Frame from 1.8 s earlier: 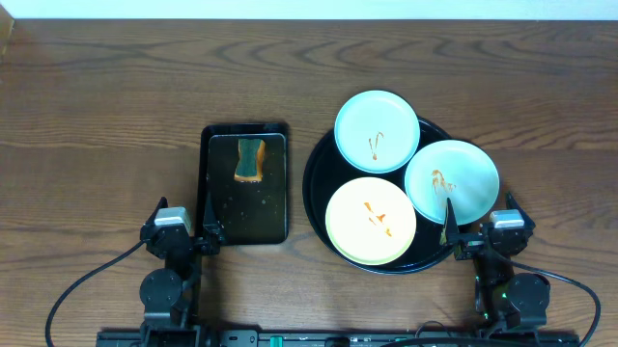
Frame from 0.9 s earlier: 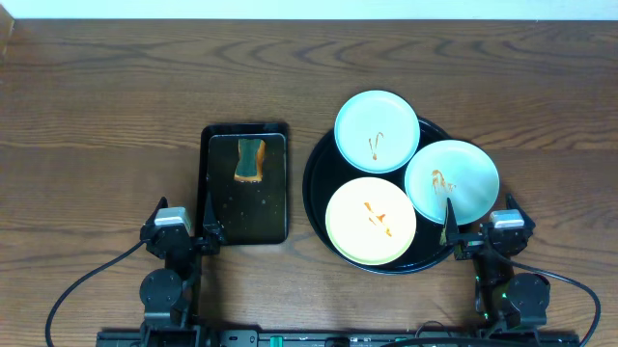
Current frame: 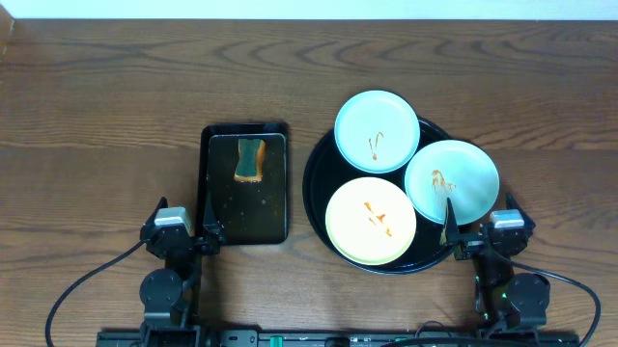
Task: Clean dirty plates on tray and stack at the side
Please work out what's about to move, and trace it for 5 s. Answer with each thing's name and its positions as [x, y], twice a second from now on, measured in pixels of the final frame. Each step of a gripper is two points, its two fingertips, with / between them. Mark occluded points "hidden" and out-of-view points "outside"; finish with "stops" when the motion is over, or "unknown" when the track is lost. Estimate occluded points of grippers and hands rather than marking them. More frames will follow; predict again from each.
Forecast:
robot's left gripper: [166, 200]/[208, 196] [166, 200]/[208, 196] [166, 201]/[208, 196] [162, 196]/[205, 190] [169, 201]/[212, 196] [178, 187]/[220, 183] [183, 126]/[223, 120] [228, 143]/[260, 141] [239, 149]/[260, 149] [241, 161]/[254, 160] [242, 159]/[244, 159]
robot's right gripper: [449, 200]/[504, 195] [449, 200]/[504, 195] [449, 199]/[503, 195] [450, 206]/[501, 207] [446, 194]/[497, 196] [433, 193]/[481, 191] [416, 210]/[455, 209] [409, 215]/[445, 214] stops

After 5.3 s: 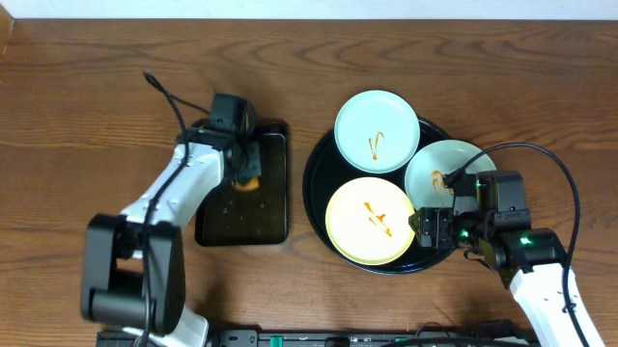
green and orange sponge: [247, 171] [247, 178] [246, 157] [241, 143] [239, 139] [241, 137] [248, 159] [254, 181] [320, 181] [383, 216] [391, 226]
robot's left gripper: [243, 169]/[244, 168] [246, 184]/[248, 184] [242, 155]/[244, 155] [234, 142]/[236, 142] [234, 142]/[236, 142] [236, 137]/[238, 137] [245, 175]/[247, 175] [250, 181]/[252, 181] [330, 178]/[332, 179] [396, 218]/[397, 218] [391, 228]/[392, 228]
robot's right gripper: [411, 220]/[444, 219] [411, 229]/[437, 230] [406, 229]/[423, 231] [408, 222]/[408, 222] stops

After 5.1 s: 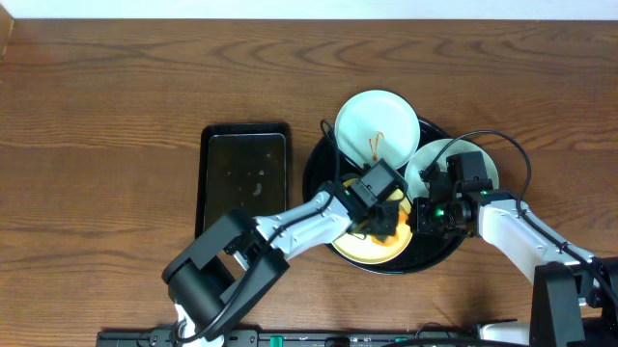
green and orange sponge: [390, 227] [351, 219] [337, 200] [323, 182] [278, 174] [245, 175] stops
yellow plate: [369, 221] [369, 221] [368, 219] [368, 218] [374, 204] [383, 187] [376, 184] [388, 173] [460, 157] [529, 163] [546, 188]
robot's left gripper: [385, 223]/[386, 223] [344, 219]/[346, 219] [344, 192]/[346, 192] [317, 178]/[319, 178] [255, 158]/[257, 158] [238, 172]/[240, 172] stops
robot's right gripper: [408, 220]/[408, 220] [408, 220]/[408, 220] [407, 221]/[407, 221] [407, 216]/[407, 216] [424, 188]/[424, 188] [427, 174]/[427, 174] [416, 170]/[416, 170] [425, 167]/[425, 167] [491, 159]/[491, 159] [582, 203]/[582, 203] [577, 220]/[578, 222]

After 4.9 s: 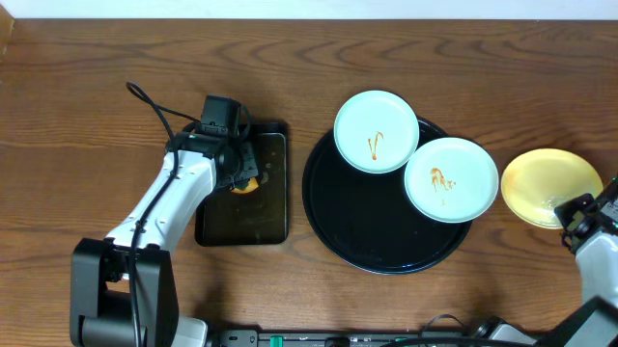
green and orange sponge: [245, 175] [245, 175] [245, 175] [246, 175] [255, 175] [316, 184] [380, 212] [388, 227] [359, 204] [332, 190] [285, 170]
yellow plate: [551, 188] [539, 189] stops
light blue plate with zigzag stain: [451, 180] [451, 180] [450, 181] [443, 184] [411, 199] [389, 216] [385, 219] [385, 218] [383, 216] [384, 214] [389, 208]
robot's left gripper: [239, 171]/[240, 171] [239, 171]/[240, 171] [239, 172]/[240, 172] [239, 172]/[240, 172] [247, 173]/[248, 173] [315, 180]/[317, 180] [384, 209]/[386, 210] [386, 229]/[388, 230] [356, 203]/[358, 203] [324, 181]/[326, 181] [263, 164]/[265, 163]
robot's right gripper: [584, 222]/[584, 222] [529, 173]/[544, 187] [484, 185]/[495, 190] [488, 191]/[488, 191] [455, 199]/[455, 199] [428, 216]/[428, 216] [427, 218]/[427, 218] [427, 218]/[427, 218] [426, 219]/[426, 219] [426, 216]/[426, 216] [429, 198]/[429, 198]

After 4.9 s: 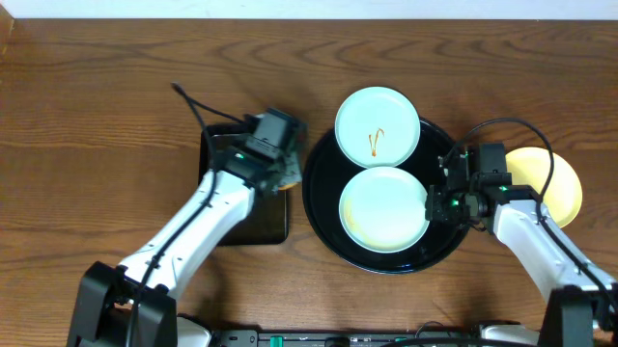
green and orange sponge: [288, 171] [274, 169] [260, 168] [253, 168] stops
light blue plate with zigzag stain: [384, 209] [406, 206] [428, 202] [436, 200] [436, 200] [436, 200] [436, 200] [441, 177] [427, 169] [408, 165] [408, 160]
robot's left gripper: [276, 166]/[278, 166] [244, 160]/[246, 159] [243, 162]/[245, 162] stops
robot's right gripper: [427, 204]/[427, 204] [453, 177]/[453, 177] [468, 173]/[468, 173] [462, 178]/[468, 177] [443, 174]/[493, 177] [476, 195]/[504, 208] [472, 205]/[479, 209] [484, 187]/[484, 187] [463, 168]/[463, 168] [434, 152]/[434, 152] [442, 150]/[442, 150]

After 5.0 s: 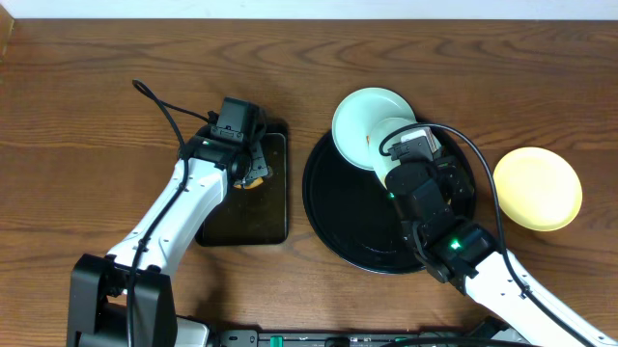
green and orange sponge: [250, 171] [250, 171] [250, 172] [250, 172] [250, 172] [250, 172] [250, 172] [250, 172] [257, 169] [294, 156] [344, 163]
light blue plate with zigzag stain: [408, 160] [417, 158] [439, 155] [517, 159] [536, 182] [531, 186] stops
light blue plate with V-shaped stain: [375, 129] [375, 129] [375, 129] [375, 129] [375, 129] [375, 129] [375, 129] [374, 130] [374, 141] [379, 173] [380, 189]
robot's left gripper: [242, 166]/[244, 166] [242, 166]/[244, 166] [242, 167]/[243, 167] [242, 168]/[243, 167] [242, 168]/[243, 168] [241, 168]/[243, 168] [241, 168]/[243, 167] [241, 168]/[243, 168] [242, 167]/[244, 167] [265, 152]/[267, 152] [352, 169]/[353, 169]
robot's right gripper: [442, 150]/[442, 150] [453, 150]/[453, 150] [484, 155]/[484, 155] [559, 180]/[559, 180] [573, 209]/[578, 214] [501, 138]/[522, 148] [429, 99]/[452, 99] [405, 120]/[422, 120] [410, 140]/[410, 140] [423, 174]/[423, 174] [422, 191]/[422, 191]

